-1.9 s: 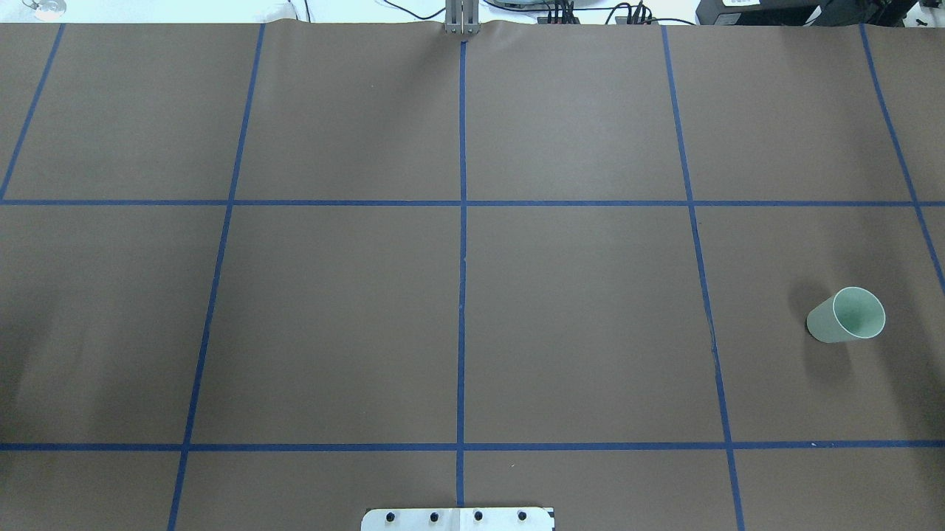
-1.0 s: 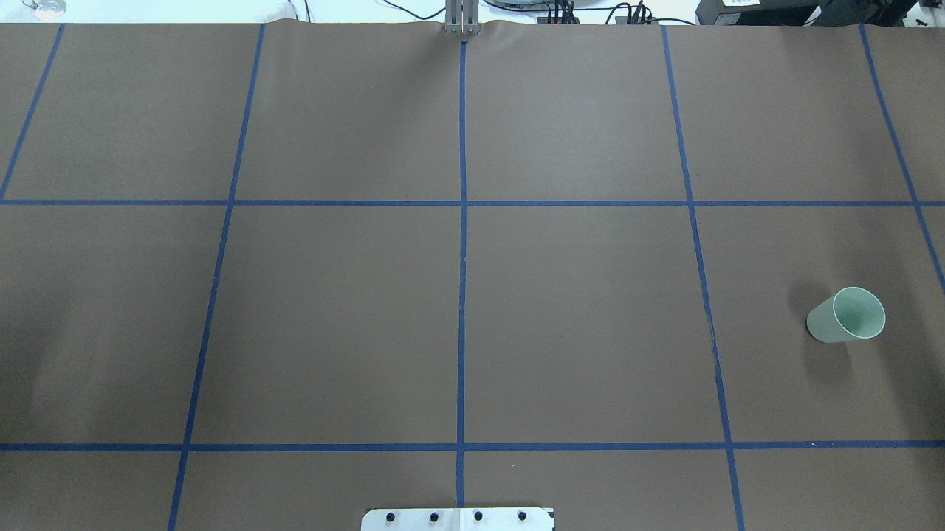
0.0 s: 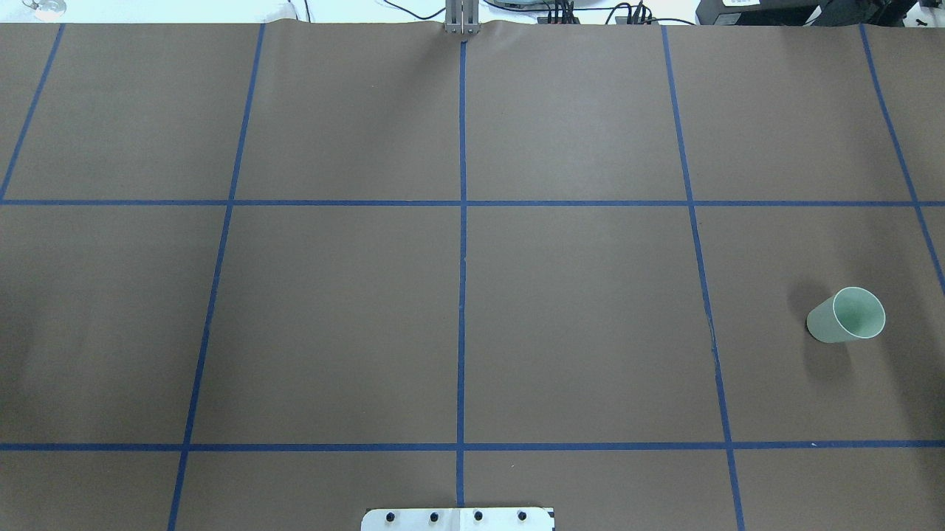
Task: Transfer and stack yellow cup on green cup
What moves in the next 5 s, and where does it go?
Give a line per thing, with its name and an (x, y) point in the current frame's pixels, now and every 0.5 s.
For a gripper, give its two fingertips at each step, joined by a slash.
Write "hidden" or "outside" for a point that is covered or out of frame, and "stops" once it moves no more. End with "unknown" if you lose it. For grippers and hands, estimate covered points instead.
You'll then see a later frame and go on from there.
yellow cup: hidden hidden hidden hidden hidden hidden hidden (3, 56) (21, 99) (76, 144) (208, 196)
left gripper: outside outside outside outside outside outside outside outside (3, 77)/(21, 136) (57, 111)/(71, 174) (191, 163)/(203, 227)

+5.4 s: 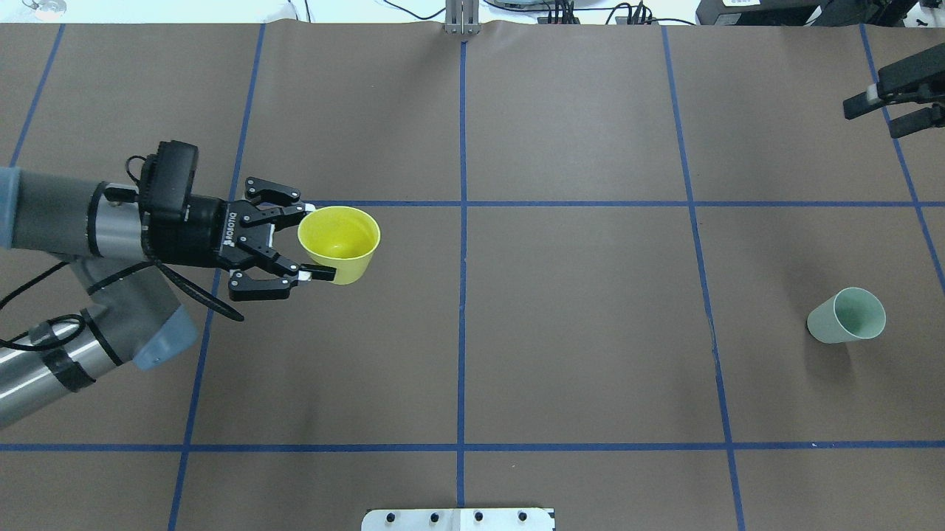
yellow cup: (340, 243) (402, 240) (427, 236) (424, 237) (417, 241) (415, 243) (416, 244) (418, 245) stops
left gripper: (323, 211)/(334, 273) (386, 212)/(399, 269) (413, 210)/(425, 265) (410, 211)/(421, 266) (406, 217)/(415, 270) (405, 221)/(414, 272) (406, 222)/(415, 274) (407, 223)/(416, 276) (407, 225)/(416, 278) (406, 227)/(416, 280) (406, 227)/(414, 286)
right gripper: (846, 109)/(892, 130) (644, 148)/(702, 170) (520, 184)/(586, 207) (469, 212)/(541, 234) (439, 235)/(507, 253) (423, 245)/(487, 260) (416, 247)/(475, 260) (411, 246)/(463, 258) (412, 243)/(455, 257) (413, 240)/(448, 256) (418, 236)/(449, 253)

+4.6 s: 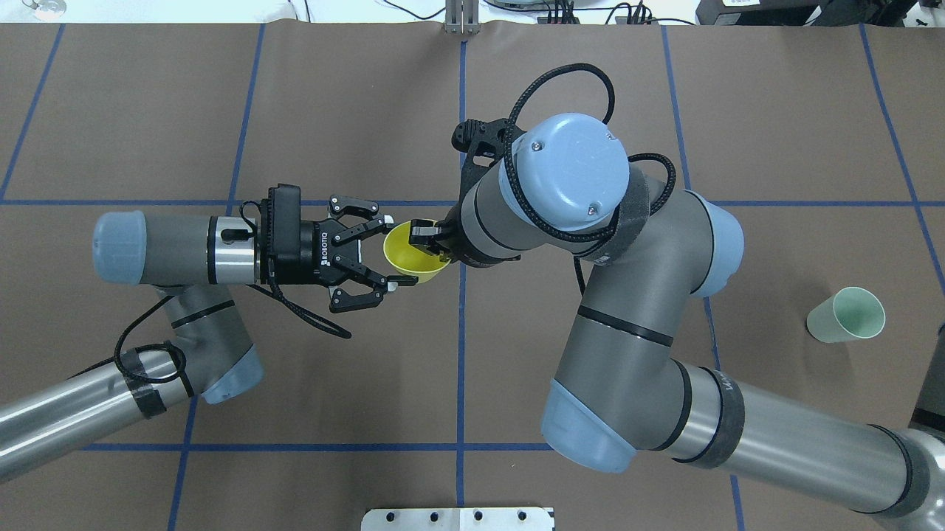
yellow cup: (416, 251) (425, 248) (437, 242) (479, 210) (576, 146) (672, 114) (757, 104) (835, 130) (891, 160) (897, 175) (903, 192)
left gripper: (406, 227)/(416, 280) (406, 226)/(413, 288) (406, 226)/(411, 295) (406, 226)/(411, 295) (405, 220)/(411, 288) (391, 196)/(404, 260) (369, 166)/(388, 223) (265, 140)/(286, 176) (167, 122)/(187, 142) outside outside
right gripper: (413, 239)/(446, 255) (420, 235)/(450, 252) (430, 228)/(458, 246) (476, 197)/(501, 216) (578, 128)/(602, 150) (684, 98)/(700, 116) (779, 95)/(788, 106) (859, 123)/(871, 133) (915, 153)/(928, 161) (923, 169)/(936, 178) (930, 187)/(942, 195)

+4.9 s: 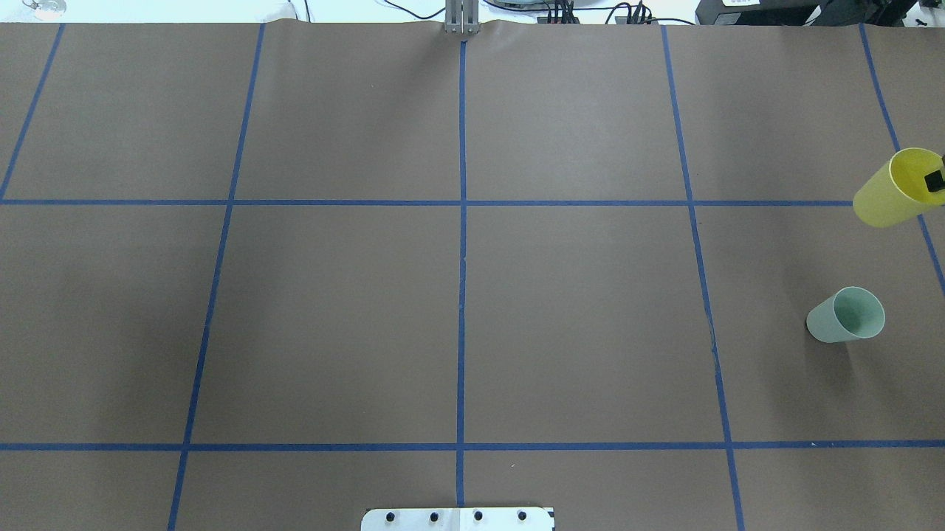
yellow cup: (902, 187) (908, 209) (901, 255) (887, 288) (892, 301) (890, 301) (859, 311) stops
right gripper: (929, 181)/(942, 190) (932, 203)/(943, 212) (924, 250)/(938, 258) (909, 284)/(925, 289) (913, 296)/(929, 301) (912, 295)/(930, 299) (896, 290)/(932, 293) (895, 276)/(935, 280) outside outside outside

